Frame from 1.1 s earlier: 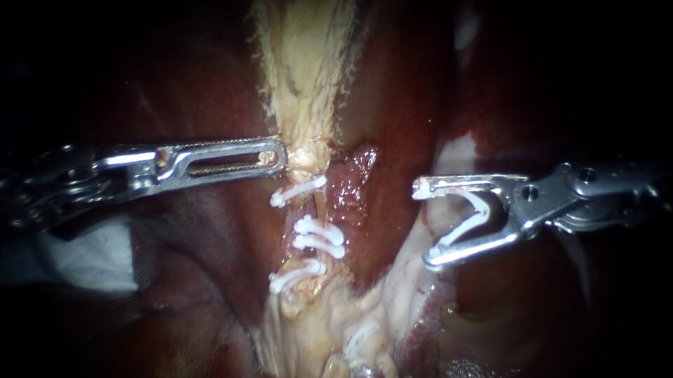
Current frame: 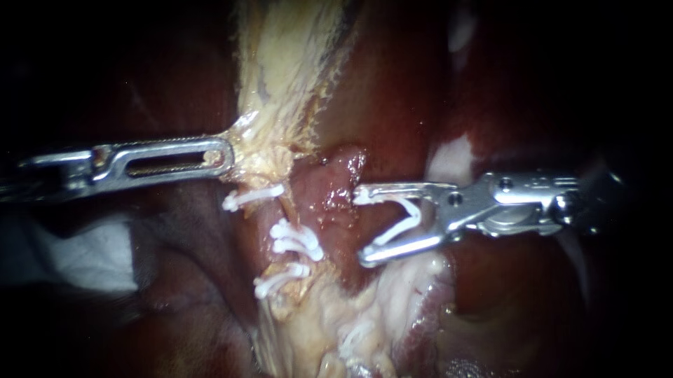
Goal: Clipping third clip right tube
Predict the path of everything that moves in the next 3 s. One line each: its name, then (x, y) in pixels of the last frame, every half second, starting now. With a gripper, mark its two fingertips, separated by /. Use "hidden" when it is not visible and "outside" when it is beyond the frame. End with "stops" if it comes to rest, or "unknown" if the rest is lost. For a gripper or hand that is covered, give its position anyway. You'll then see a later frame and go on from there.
white surgical clip: (389, 222) (320, 217) (296, 223) (285, 242) (273, 235) (272, 219) (271, 204)
right gripper: (354, 193)/(361, 259) (291, 191)/(294, 250) (273, 201)/(268, 257) (258, 218)/(260, 279) (243, 216)/(252, 270) (240, 209)/(245, 245) (236, 202)/(238, 220)

